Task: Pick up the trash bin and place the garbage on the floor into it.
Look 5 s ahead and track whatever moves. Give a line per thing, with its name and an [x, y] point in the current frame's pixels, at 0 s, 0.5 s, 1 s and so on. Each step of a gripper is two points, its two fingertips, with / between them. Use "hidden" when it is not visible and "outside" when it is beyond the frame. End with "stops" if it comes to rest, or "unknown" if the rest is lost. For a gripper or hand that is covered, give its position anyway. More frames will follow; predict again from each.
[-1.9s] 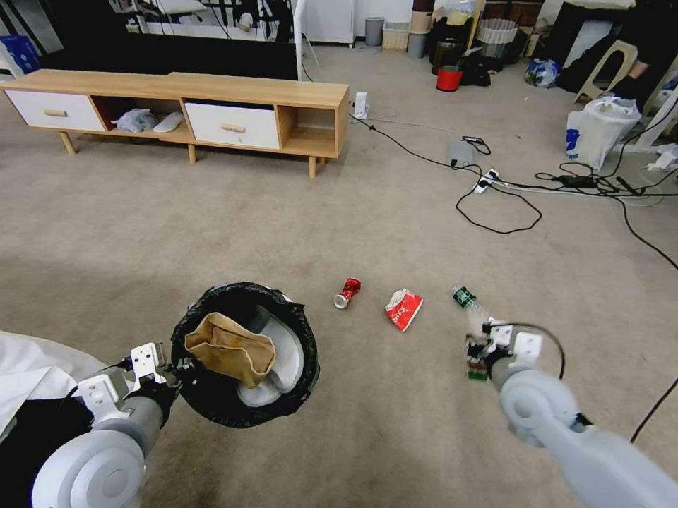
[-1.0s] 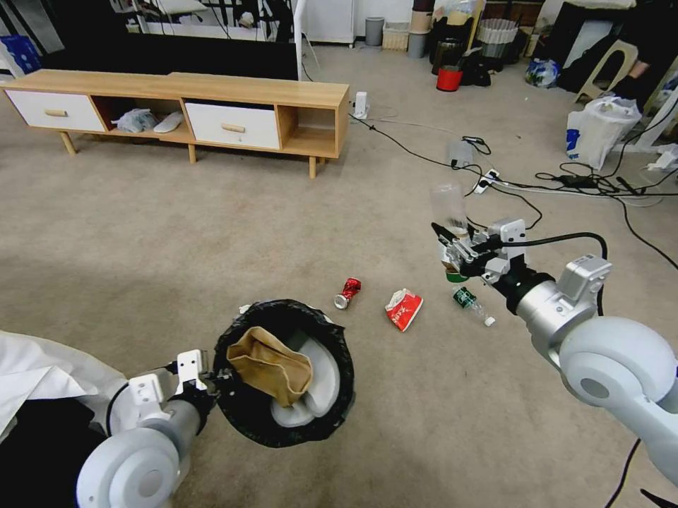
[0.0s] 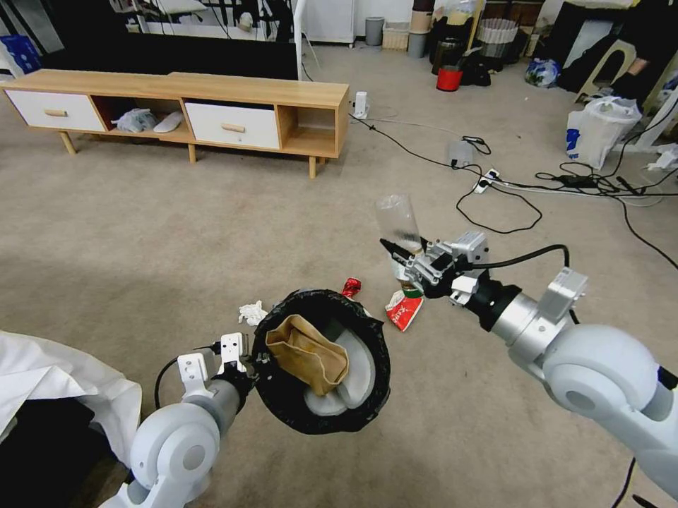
trash bin with black liner: [321, 361] [328, 359] [334, 357] [336, 355] [333, 353] [331, 351] [333, 349] [333, 349] [321, 355] [302, 351] [288, 347]
clear bottle with green cap: [403, 243] [373, 257] [354, 272] [349, 291] [346, 303] [343, 306] [337, 312] [331, 320] [323, 327] [304, 325] [289, 321]
robot's left gripper: [270, 350]/[270, 350] [278, 343]/[278, 343] [283, 344]/[283, 344] [285, 342]/[285, 342] [280, 338]/[280, 338] [278, 337]/[278, 337] [280, 338]/[280, 338] [280, 340]/[280, 340] [271, 345]/[271, 345] [254, 348]/[254, 348] [235, 349]/[235, 349]
robot's right gripper: [399, 233]/[388, 241] [373, 251]/[363, 259] [346, 261]/[336, 269] [341, 283]/[331, 291] [342, 299]/[333, 307] [340, 302]/[331, 310] [343, 294]/[315, 319] [345, 294]/[310, 326] [347, 276]/[310, 309] [371, 247]/[332, 279] [408, 220]/[366, 246]

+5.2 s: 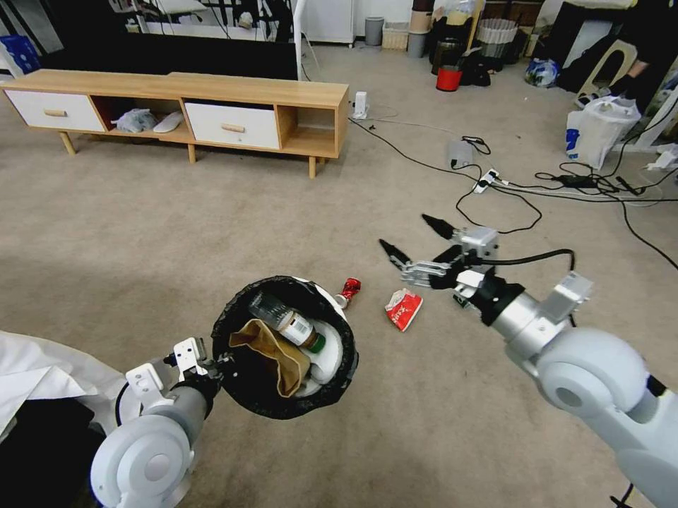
trash bin with black liner: [285, 347] [271, 342] [259, 333] [261, 338] [263, 337] [265, 333] stops
clear bottle with green cap: [286, 321] [271, 317] [259, 310] [261, 315] [264, 313] stops
robot's left gripper: [231, 350]/[231, 350] [219, 348]/[219, 348] [207, 344]/[207, 344] [211, 350]/[212, 350] [216, 344]/[216, 344] stops
robot's right gripper: [433, 218]/[391, 242] [455, 256]/[413, 272] [465, 293]/[422, 306] [478, 301]/[433, 315] [476, 295]/[431, 309] [473, 298]/[428, 312] [474, 298]/[429, 311] [478, 296]/[433, 309] [477, 299]/[431, 312] [474, 300]/[429, 314] [471, 302]/[426, 316]

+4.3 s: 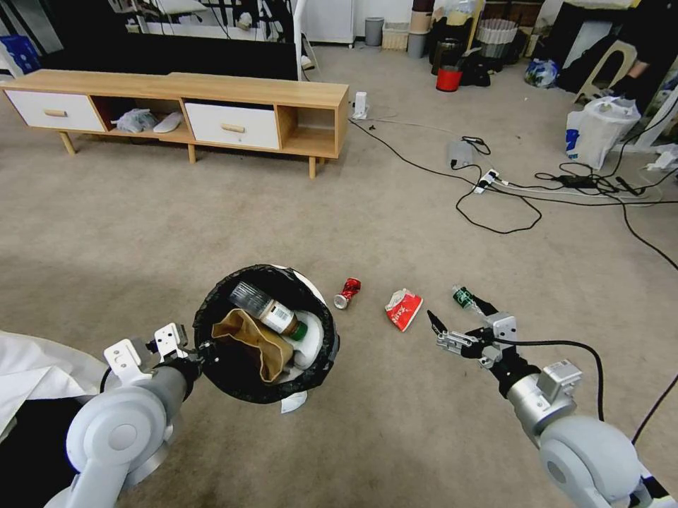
trash bin with black liner: [266, 333] [264, 331] [263, 330] [261, 328] [258, 327] [260, 328] [260, 328] [260, 326] [260, 326] [255, 322] [228, 304]
clear bottle with green cap: [267, 310] [265, 308] [264, 306] [262, 305] [260, 303] [260, 305] [261, 305] [261, 303] [261, 303] [256, 299] [229, 284]
light blue face mask: [290, 395] [295, 393] [299, 391] [304, 389] [307, 387] [308, 386] [308, 386] [308, 391] [310, 398] stops
robot's left gripper: [216, 342]/[216, 342] [216, 340]/[216, 340] [216, 338]/[216, 338] [212, 337]/[212, 337] [209, 336]/[210, 336] [209, 337]/[210, 337] [210, 337]/[210, 337] [210, 336]/[210, 336] [210, 335]/[210, 335] [209, 333]/[209, 333] [178, 313]/[178, 313]
robot's right gripper: [476, 299]/[430, 313] [472, 301]/[427, 315] [468, 303]/[424, 317] [461, 306]/[417, 320] [448, 307]/[407, 322] [451, 306]/[409, 320] [450, 308]/[408, 322] [451, 308]/[409, 321] [451, 308]/[410, 321] [448, 309]/[407, 323] [406, 309]/[369, 323]

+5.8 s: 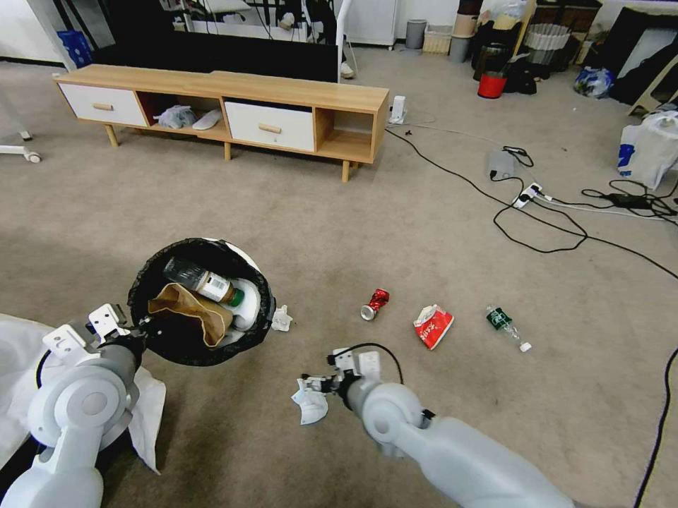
trash bin with black liner: [202, 302] [201, 303] [199, 303] [201, 306] [206, 308] [212, 308] [217, 309] [213, 312] stops
clear bottle with green cap: [203, 280] [202, 281] [200, 281] [202, 283] [207, 286] [212, 288] [217, 289] [214, 291] stops
robot's left gripper: [153, 317]/[153, 316] [148, 316]/[149, 316] [146, 317]/[146, 317] [152, 322]/[153, 322] [157, 322]/[157, 322] [165, 323]/[165, 323] [170, 323]/[171, 323] [165, 325]/[165, 325] stops
robot's right gripper: [342, 369]/[305, 375] [314, 398]/[274, 407] [329, 415]/[291, 426] [332, 402]/[295, 412] [335, 394]/[299, 404] [340, 393]/[306, 401] [339, 382]/[305, 390] [320, 382]/[285, 393] [335, 384]/[302, 394] [326, 385]/[293, 395] [319, 386]/[291, 395]

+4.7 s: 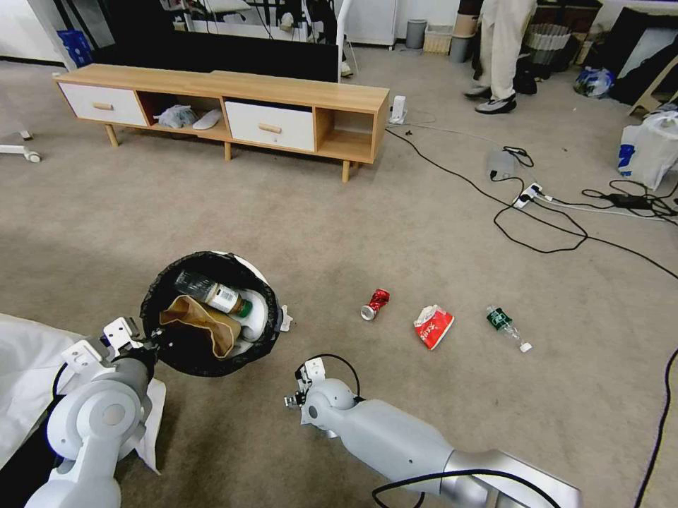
trash bin with black liner: [212, 313] [210, 314] [212, 313] [225, 317] [235, 326] [258, 340] [309, 334] [345, 332] [362, 318] [361, 310] [355, 312]
clear bottle with green cap: [213, 293] [212, 294] [213, 293] [226, 298] [237, 304] [264, 320] [312, 315] [348, 312] [365, 298] [363, 291] [356, 290]
light blue face mask: [310, 401] [310, 401] [310, 403] [307, 375] [357, 313] [413, 238] [421, 219] [405, 228] [379, 270] [359, 305] [350, 316]
robot's left gripper: [164, 328]/[164, 328] [162, 329]/[163, 329] [164, 327]/[164, 327] [175, 328]/[175, 328] [186, 331]/[187, 331] [211, 338]/[211, 338] [260, 334]/[260, 333] [295, 327]/[295, 327] [318, 313]/[319, 313] [311, 313]/[311, 313] [305, 315]/[306, 314]
robot's right gripper: [324, 385]/[291, 396] [316, 386]/[296, 393] [308, 392]/[306, 393] [310, 368]/[310, 368] [364, 296]/[363, 296] [418, 217]/[418, 217] [426, 192]/[426, 192] [401, 196]/[401, 196] [368, 250]/[368, 251] [348, 285]/[348, 285] [343, 298]/[343, 298]

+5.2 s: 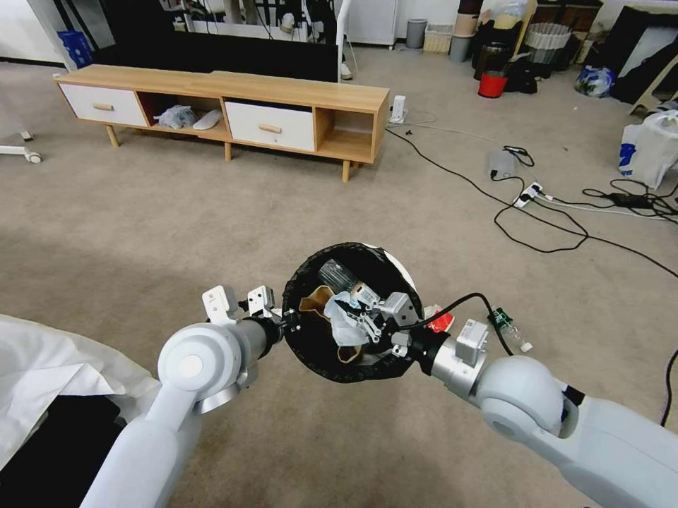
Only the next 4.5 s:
trash bin with black liner: [353, 312] [351, 316] [350, 320] [349, 322] [347, 324] [342, 323] [339, 320] [334, 318] stops
clear bottle with green cap: [353, 290] [352, 295] [351, 301] [350, 304] [349, 307] [345, 306] [341, 305] [336, 306] stops
robot's left gripper: [302, 317]/[302, 316] [298, 321]/[298, 321] [299, 322]/[299, 322] [299, 322]/[299, 322] [297, 321]/[297, 320] [292, 320]/[293, 320] [287, 325]/[287, 325] [282, 327]/[282, 327] stops
robot's right gripper: [341, 301]/[340, 302] [340, 303]/[340, 303] [344, 293]/[333, 304] [350, 291]/[322, 319] [350, 294]/[321, 321] [349, 292]/[322, 317] [357, 282]/[326, 310] [361, 273]/[329, 301] [360, 267]/[327, 295] [352, 269]/[319, 297]

